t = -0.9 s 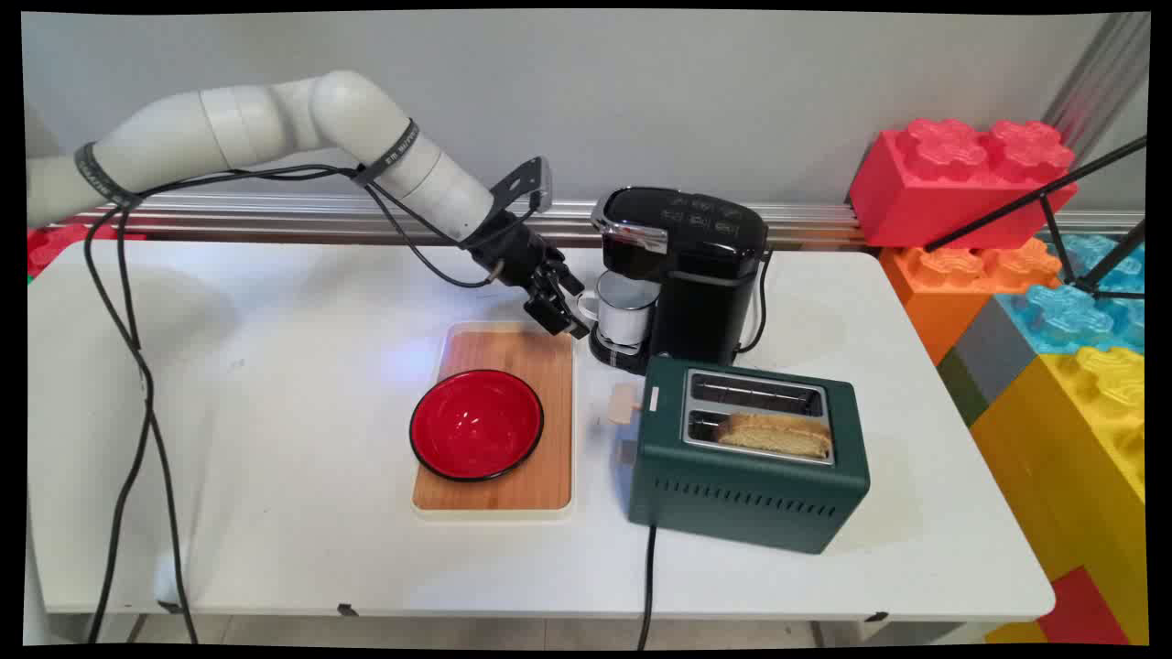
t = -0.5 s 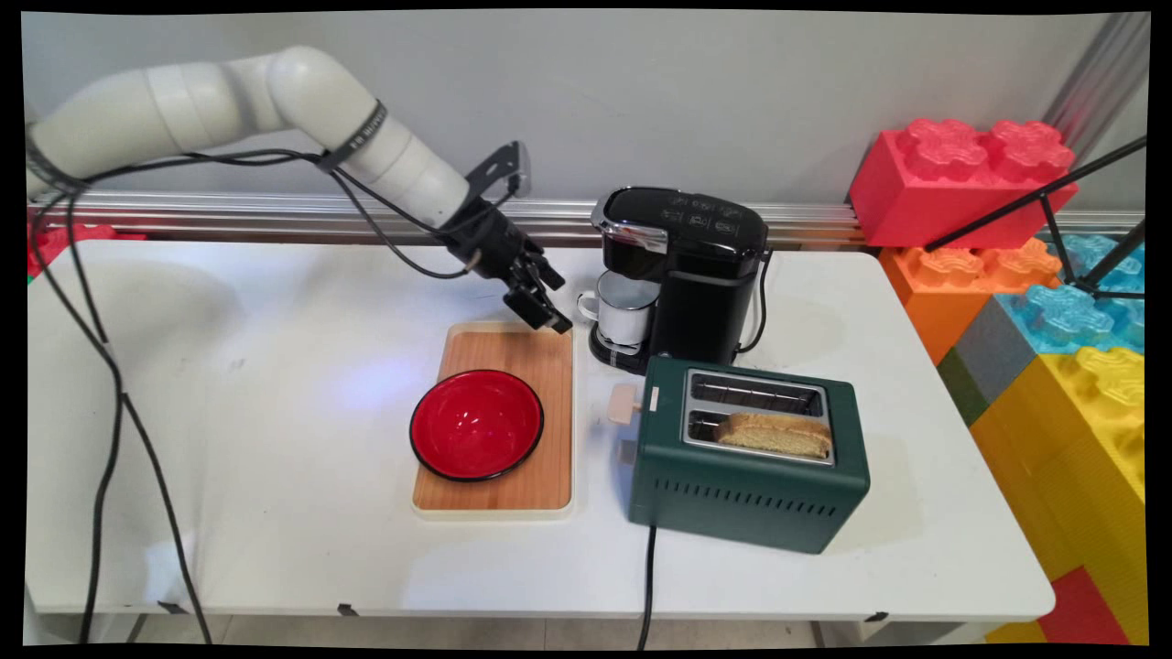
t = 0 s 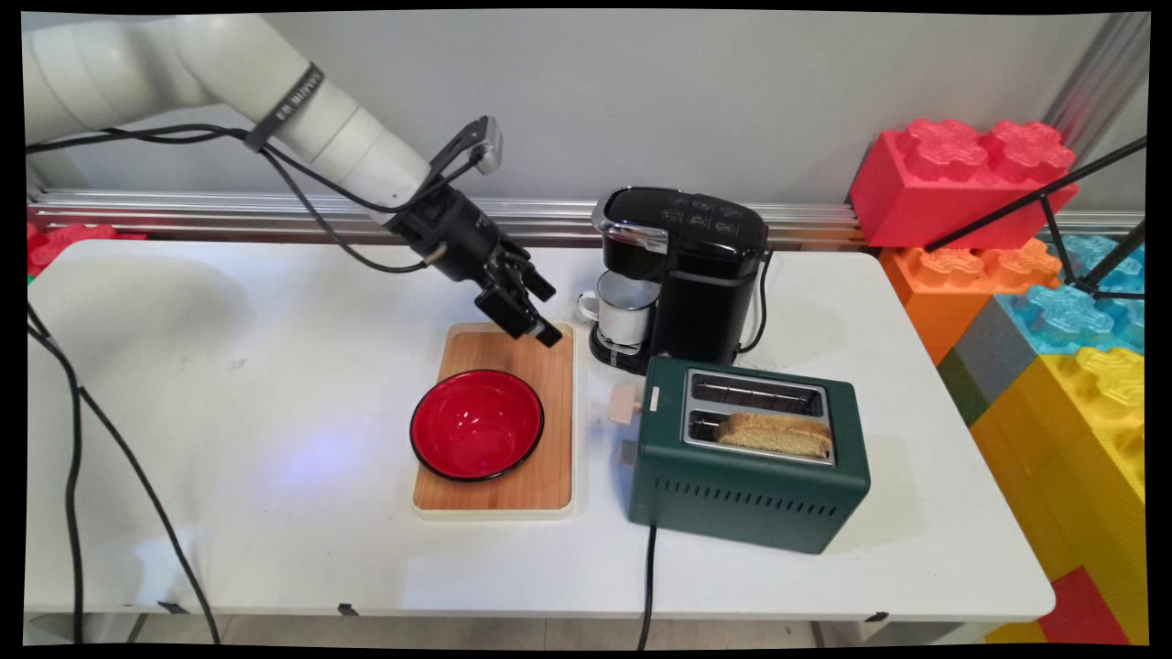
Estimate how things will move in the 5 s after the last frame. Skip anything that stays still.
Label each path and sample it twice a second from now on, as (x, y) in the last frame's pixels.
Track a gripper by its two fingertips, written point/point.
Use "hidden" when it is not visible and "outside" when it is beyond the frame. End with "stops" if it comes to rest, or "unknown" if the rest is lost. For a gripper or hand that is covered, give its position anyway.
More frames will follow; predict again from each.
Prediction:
black robot gripper: (555, 342)/(551, 295) (566, 373)/(572, 317) (566, 392)/(582, 330) (576, 389)/(587, 357) (581, 387)/(589, 372) (586, 391)/(593, 380) (597, 403)/(604, 392) (614, 399)/(621, 388) (621, 406)/(629, 393) stops

